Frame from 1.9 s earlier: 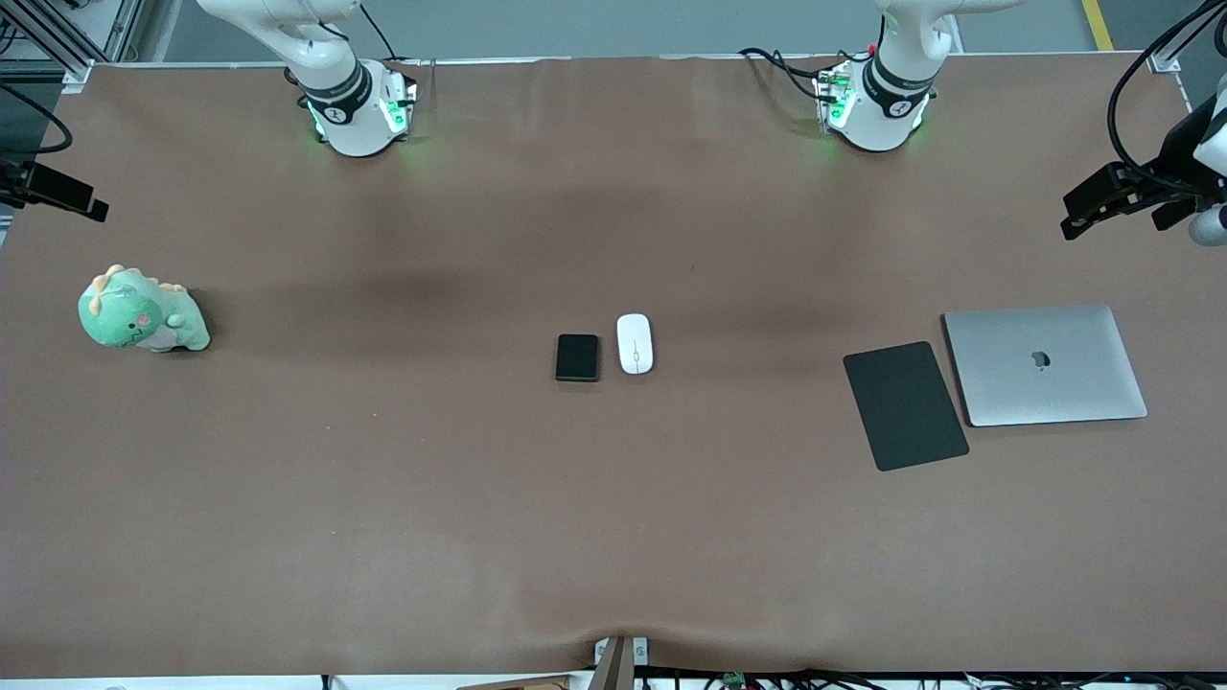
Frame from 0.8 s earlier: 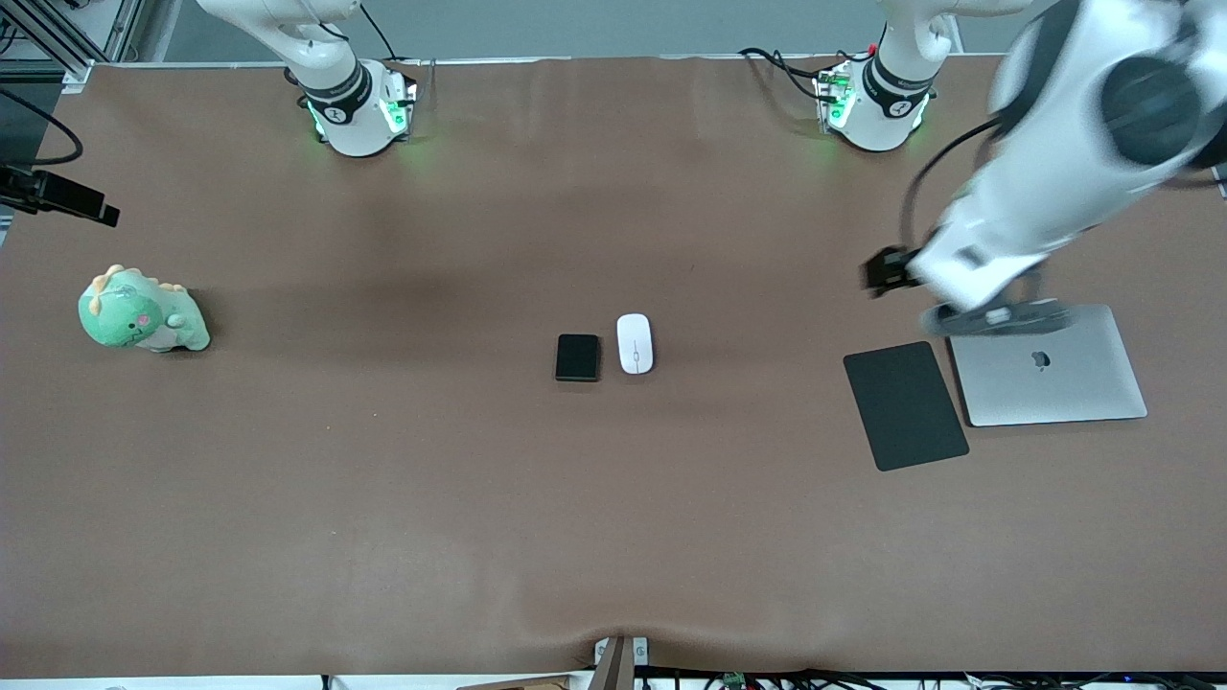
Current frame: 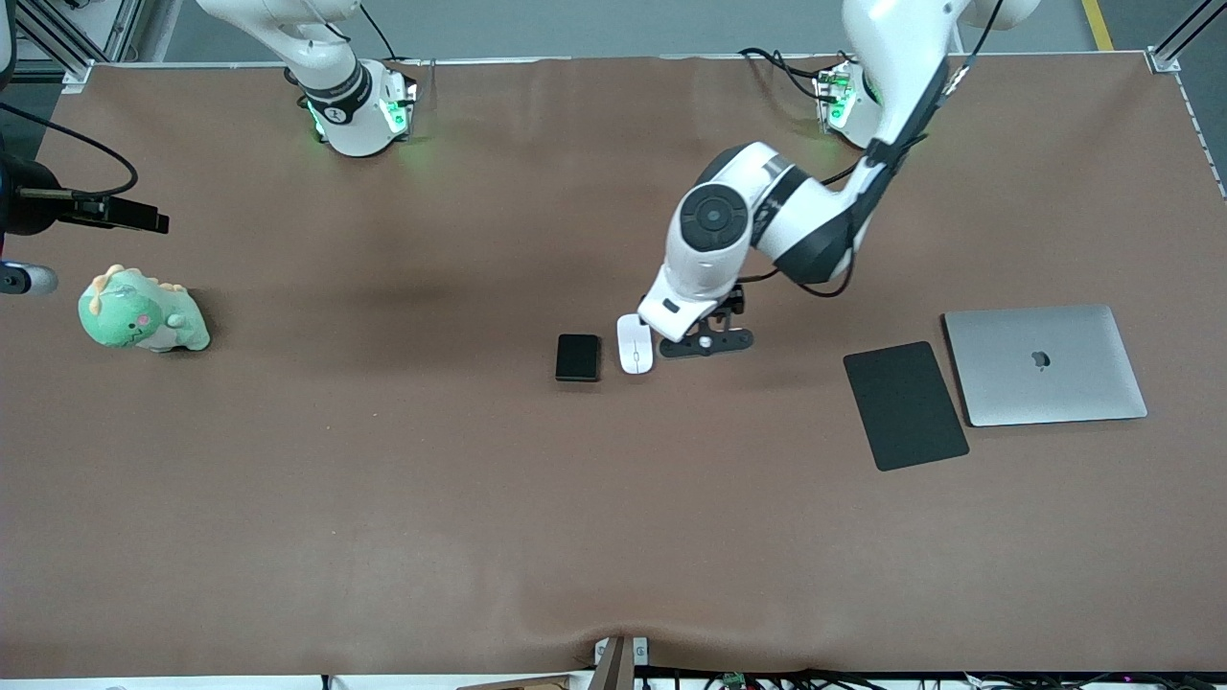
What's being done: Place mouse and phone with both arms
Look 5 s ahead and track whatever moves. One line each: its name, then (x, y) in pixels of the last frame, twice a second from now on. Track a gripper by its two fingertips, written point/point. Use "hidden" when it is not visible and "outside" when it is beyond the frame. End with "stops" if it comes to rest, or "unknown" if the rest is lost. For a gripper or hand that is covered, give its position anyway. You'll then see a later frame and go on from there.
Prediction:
white computer mouse: (635, 343) (635, 343) (635, 343) (648, 355) (672, 368) (752, 382) (832, 396) (901, 408) stops
robot's left gripper: (659, 322)/(714, 316) (622, 332)/(672, 327) (611, 339)/(659, 335) (618, 340)/(651, 338) (655, 368)/(687, 364) (808, 404)/(844, 399) (870, 411)/(904, 407) (884, 408)/(916, 405) (882, 408)/(916, 404) (896, 424)/(950, 419) (976, 398)/(1043, 384)
robot's right gripper: (97, 217)/(166, 224) (117, 218)/(184, 224) (155, 250)/(218, 252) (183, 273)/(245, 273) (213, 283)/(274, 281) (295, 294)/(355, 294) (364, 301)/(422, 302) (413, 321)/(468, 322) (461, 326)/(515, 326) (494, 336)/(546, 338) (519, 341)/(569, 344)

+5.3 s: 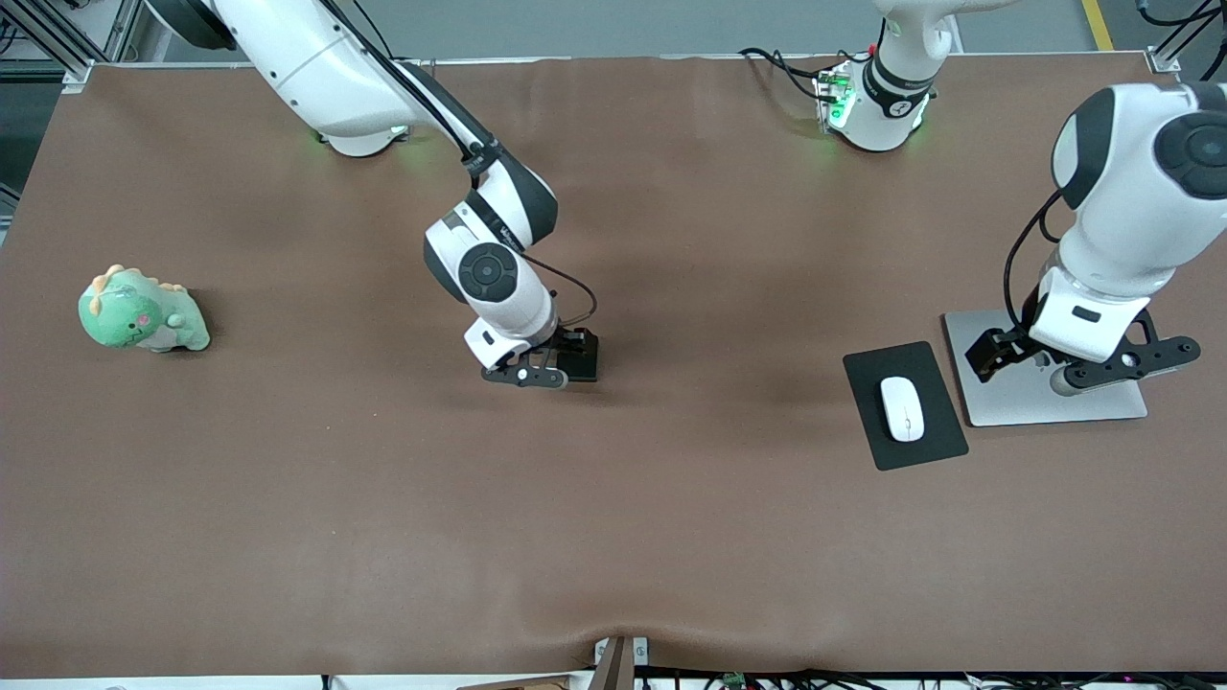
black phone: (577, 357) (577, 357) (577, 357) (577, 357) (555, 367) (511, 382) (451, 382) (394, 368) (337, 354) (305, 344) (288, 337)
robot's left gripper: (983, 376)/(1051, 359) (989, 363)/(1056, 344) (1005, 352)/(1077, 333) (1009, 342)/(1085, 327) (1012, 310)/(1091, 297) (988, 305)/(1068, 295) (984, 308)/(1062, 298) (998, 312)/(1076, 301) (999, 315)/(1076, 304) (999, 307)/(1078, 296) (995, 304)/(1074, 294)
robot's right gripper: (532, 346)/(581, 351) (546, 351)/(594, 354) (552, 355)/(599, 359) (555, 364)/(595, 367) (533, 365)/(573, 371) (494, 379)/(534, 389) (426, 377)/(468, 387) (379, 367)/(422, 373) (304, 354)/(347, 357) (271, 344)/(312, 346) (244, 340)/(284, 341)

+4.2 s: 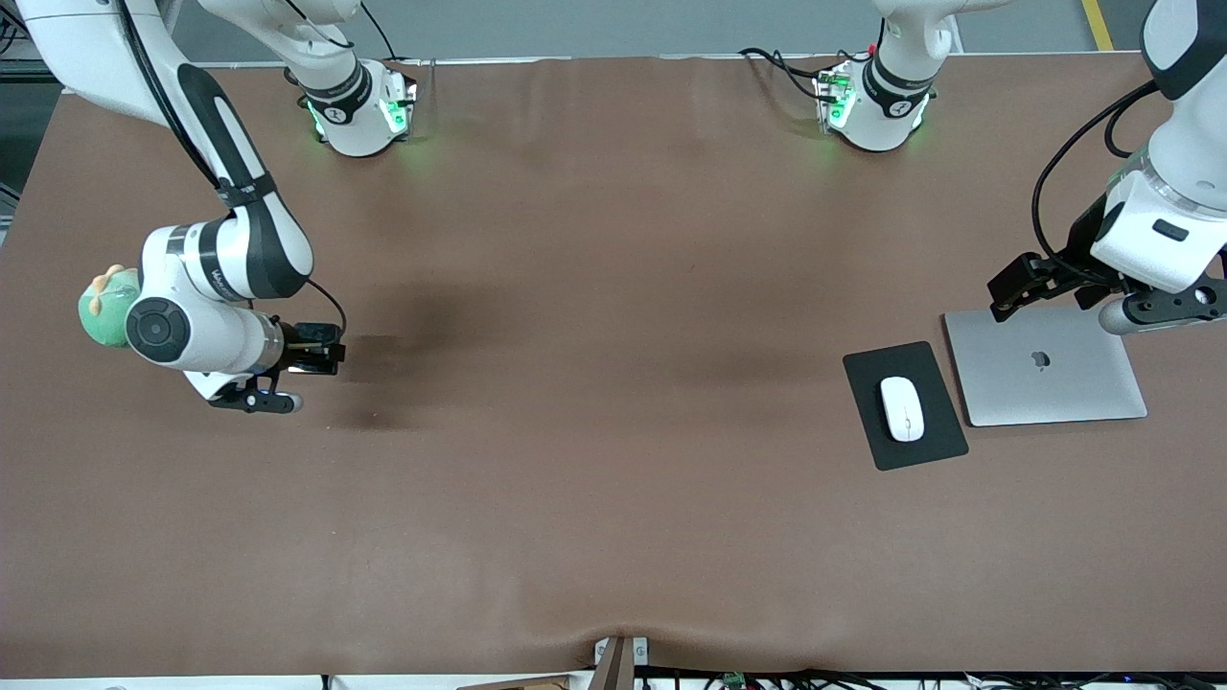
black phone: (316, 349) (299, 342) (281, 334) (270, 330) stops
robot's left gripper: (999, 314)/(1076, 303) (999, 305)/(1078, 294) (988, 303)/(1067, 293) (992, 299)/(1071, 294) (995, 299)/(1075, 293) (991, 301)/(1070, 295) (993, 302)/(1072, 296) (998, 295)/(1078, 290) (1004, 294)/(1086, 291) (1008, 284)/(1088, 281) (1009, 277)/(1089, 274)
robot's right gripper: (294, 349)/(336, 352) (251, 341)/(292, 342) (244, 340)/(284, 341) (252, 327)/(290, 330) (250, 327)/(288, 330) (236, 336)/(283, 340) (200, 349)/(252, 352) (162, 351)/(219, 354) (118, 345)/(181, 345) (82, 320)/(150, 321) (47, 285)/(120, 285)

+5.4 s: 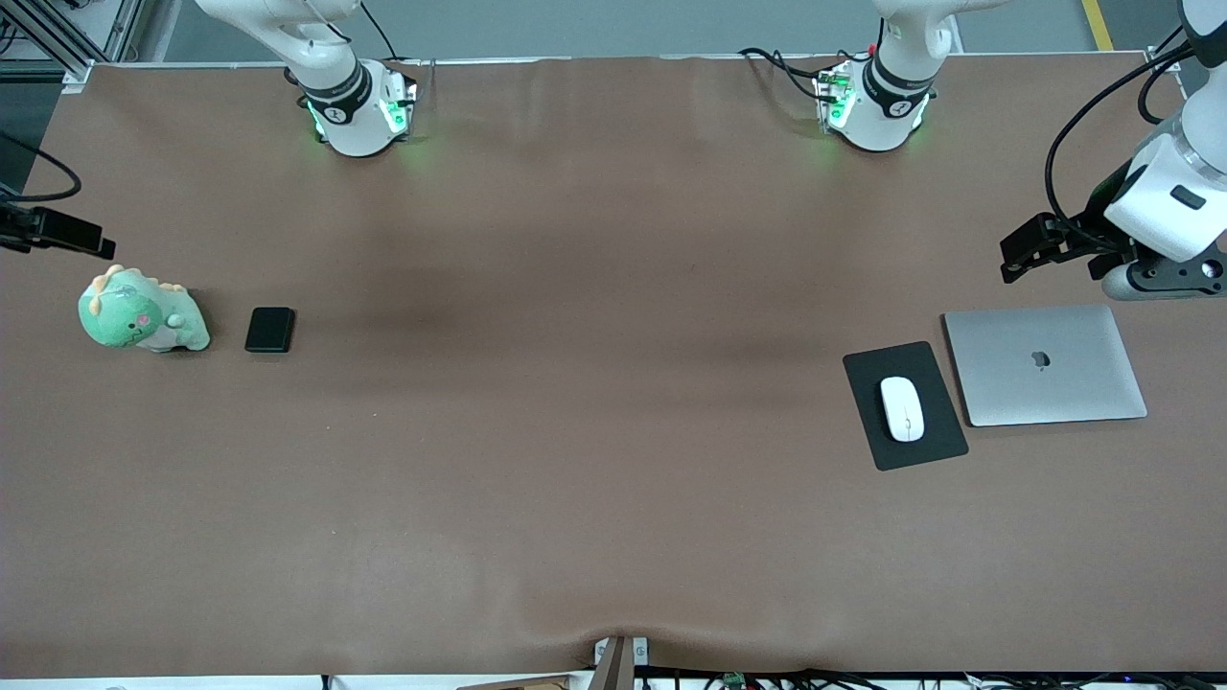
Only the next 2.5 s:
robot's right gripper: (36, 244)/(112, 250) (65, 219)/(136, 230) (103, 211)/(171, 227) (99, 212)/(168, 227) (96, 217)/(167, 223) (92, 222)/(164, 220)

